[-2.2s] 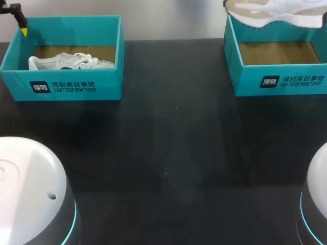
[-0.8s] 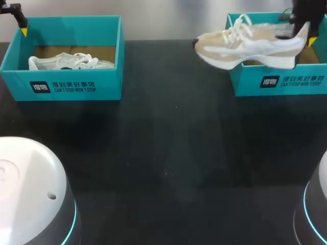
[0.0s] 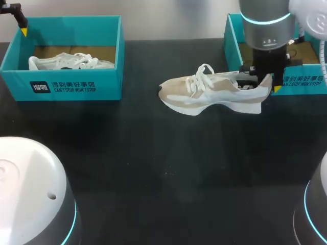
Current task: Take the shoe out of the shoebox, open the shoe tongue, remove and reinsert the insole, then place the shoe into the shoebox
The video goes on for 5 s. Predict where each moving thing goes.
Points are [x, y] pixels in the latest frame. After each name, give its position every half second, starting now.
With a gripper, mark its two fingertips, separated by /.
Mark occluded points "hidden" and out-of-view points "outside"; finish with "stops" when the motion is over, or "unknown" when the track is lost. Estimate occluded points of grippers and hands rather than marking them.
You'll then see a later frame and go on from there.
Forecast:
beige and white sneaker: [216, 92] [206, 106] [181, 141] [171, 151] [163, 161] [155, 172] [154, 174] [151, 174] stops
robot's right gripper: [267, 94]/[272, 94] [265, 100]/[270, 99] [237, 139]/[242, 138] [225, 149]/[230, 148] [216, 160]/[221, 160] [208, 169]/[213, 168] [206, 173]/[210, 172] [201, 174]/[205, 174] [195, 176]/[212, 173] [182, 169]/[212, 164] [186, 157]/[219, 152]

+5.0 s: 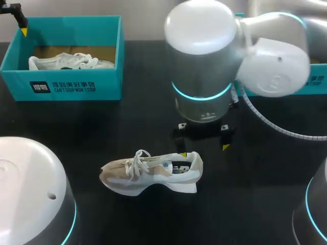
robot's right gripper: [186, 157]/[219, 152] [198, 158]/[225, 142] [207, 158]/[228, 139] [226, 162]/[234, 140] [235, 161]/[232, 141] [244, 174]/[239, 147] [242, 182]/[238, 154] [246, 180]/[244, 155] [244, 186]/[243, 161] [226, 190]/[227, 166] [217, 189]/[220, 165]

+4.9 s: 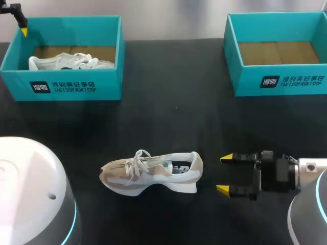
robot's left gripper: [25, 37]/outside [25, 37]/outside [25, 37]/outside [25, 37]/outside [25, 37]/outside [25, 37]/outside [25, 37]/outside [25, 37]/outside [25, 37]/outside [26, 37]/outside [30, 44]/[1, 54]
robot's right gripper: [217, 189]/[220, 165] [208, 186]/[211, 161] [200, 187]/[203, 162] [194, 187]/[196, 163] [189, 188]/[191, 163] [184, 189]/[186, 164] [180, 189]/[183, 164] stops

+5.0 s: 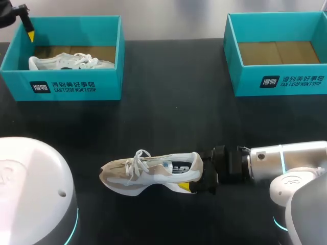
robot's left gripper: [30, 44]/[1, 54] [31, 44]/[3, 57] [47, 69]/[27, 87] [50, 72]/[37, 91] [64, 94]/[64, 115] [72, 113]/[88, 131] [84, 128]/[108, 141] [113, 143]/[143, 150] [119, 143]/[149, 150] [131, 155]/[162, 159] [146, 164]/[176, 167]

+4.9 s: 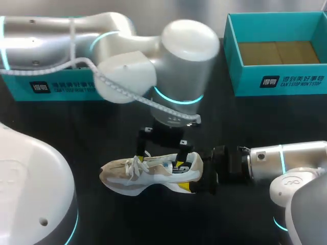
robot's left gripper: [143, 163]/[173, 166] [147, 163]/[175, 168] [143, 165]/[170, 171] [137, 166]/[164, 172] [142, 167]/[159, 172] [147, 165]/[159, 168] [152, 166]/[154, 166] [149, 166]/[157, 168] [155, 163]/[156, 163] [128, 160]/[130, 160] [106, 168]/[107, 168]

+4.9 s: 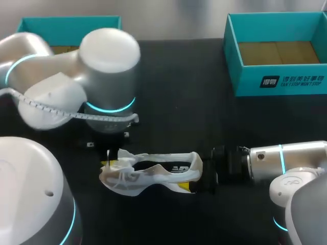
robot's left gripper: [108, 165]/[110, 165] [104, 175]/[105, 175] [94, 172]/[112, 169] [103, 154]/[121, 154] [120, 143]/[129, 146] [143, 137]/[143, 137] [148, 135]/[148, 136] [160, 145]/[160, 146] [163, 149]/[163, 150] [174, 160]/[174, 160] [173, 166]/[173, 166]

